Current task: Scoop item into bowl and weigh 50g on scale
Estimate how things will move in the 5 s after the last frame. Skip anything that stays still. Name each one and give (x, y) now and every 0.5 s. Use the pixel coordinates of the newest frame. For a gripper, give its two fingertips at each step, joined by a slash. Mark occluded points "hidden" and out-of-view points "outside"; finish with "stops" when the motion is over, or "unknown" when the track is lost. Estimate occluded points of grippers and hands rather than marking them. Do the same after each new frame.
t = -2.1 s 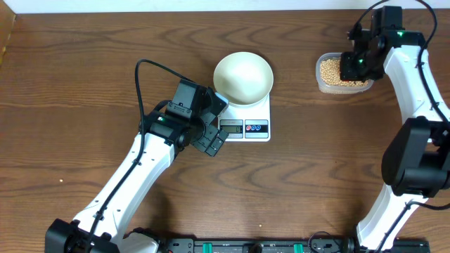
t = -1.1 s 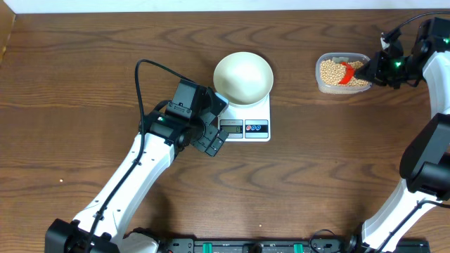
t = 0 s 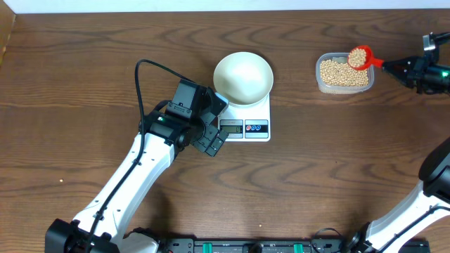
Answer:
red measuring scoop: (364, 58) (329, 50) (275, 61) (259, 65) (248, 66) (254, 57) (303, 32) (350, 42) (358, 66) (353, 70) (353, 70)
robot's right gripper: (384, 65)/(384, 65) (348, 57)/(348, 57) (296, 64)/(296, 64) (266, 77)/(266, 77) (258, 67)/(258, 67) (255, 66)/(255, 66) (290, 37)/(290, 37) (377, 50)/(377, 50) (366, 67)/(366, 67) (357, 75)/(357, 75) (346, 77)/(346, 77)

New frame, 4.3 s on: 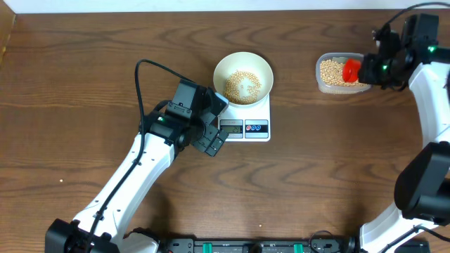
red measuring scoop: (353, 70) (353, 70) (353, 69) (353, 69) (353, 63) (343, 55) (289, 44) (260, 55) (252, 65) stops
robot's right gripper: (360, 74)/(360, 74) (349, 77)/(349, 77) (345, 77)/(345, 77) (366, 74)/(366, 74) (380, 71)/(380, 71) (359, 65)/(359, 65) (305, 50)/(305, 50) (281, 59)/(281, 59) (271, 71)/(271, 71) (267, 71)/(267, 71) (264, 69)/(264, 69)

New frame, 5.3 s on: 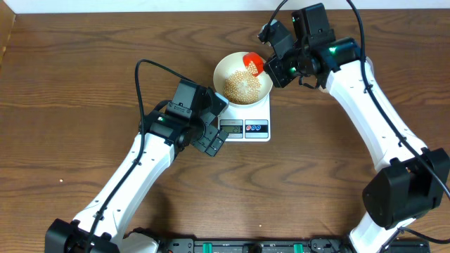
red measuring scoop: (255, 64) (253, 64) (251, 65) (248, 66) (246, 67) (247, 63) (290, 51) (333, 43) (342, 55) (346, 66) (340, 71)
robot's right gripper: (266, 68)/(266, 68) (266, 68)/(266, 68) (266, 68)/(266, 68) (258, 72)/(258, 72) (258, 72)/(258, 72) (260, 68)/(260, 68) (300, 39)/(300, 39) (352, 54)/(352, 54) (358, 62)/(358, 62) (352, 66)/(352, 66) (344, 70)/(344, 70)

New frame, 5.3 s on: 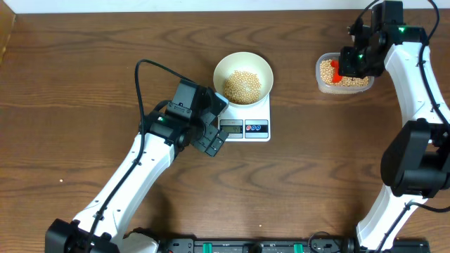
red measuring scoop: (337, 71) (340, 71) (336, 65) (332, 59) (328, 53) (293, 54) (263, 60) (253, 66) (253, 66) (247, 70) (249, 68)
robot's right gripper: (341, 70)/(341, 70) (351, 70)/(351, 70) (363, 67)/(363, 67) (357, 61)/(357, 61) (347, 56)/(347, 56) (318, 55)/(318, 55) (281, 61)/(281, 61) (271, 66)/(271, 66) (270, 67)/(270, 67) (261, 72)/(261, 72) (263, 70)/(263, 70)

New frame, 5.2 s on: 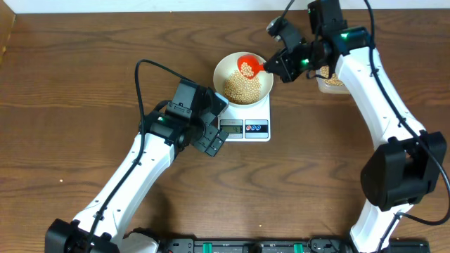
red measuring scoop: (250, 67) (250, 66) (246, 68) (246, 70) (249, 70) (247, 70) (247, 67) (248, 66) (247, 66) (274, 52) (320, 29)
robot's right gripper: (266, 67)/(266, 67) (267, 67)/(267, 67) (262, 70)/(262, 70) (260, 72)/(260, 72) (262, 71)/(262, 71) (260, 71)/(260, 71) (264, 68)/(264, 68) (265, 67)/(265, 67) (265, 67)/(265, 67) (279, 50)/(279, 50) (355, 0)/(355, 0)

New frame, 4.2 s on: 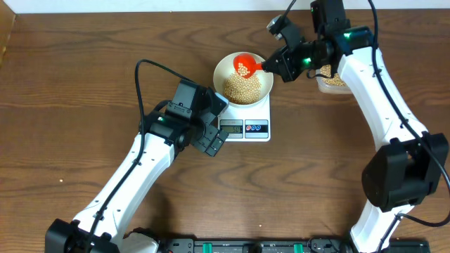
red measuring scoop: (247, 66) (293, 43) (339, 20) (357, 19) (335, 49) (333, 60) (344, 66) (355, 71) (358, 70) (357, 67) (354, 71)
robot's right gripper: (265, 66)/(265, 66) (305, 26)/(305, 26) outside (376, 36)/(376, 36) (345, 53)/(345, 53) (346, 56)/(346, 56) (352, 64)/(352, 64) (359, 68)/(359, 68) (363, 65)/(363, 65) (360, 61)/(360, 61) (357, 67)/(357, 68)

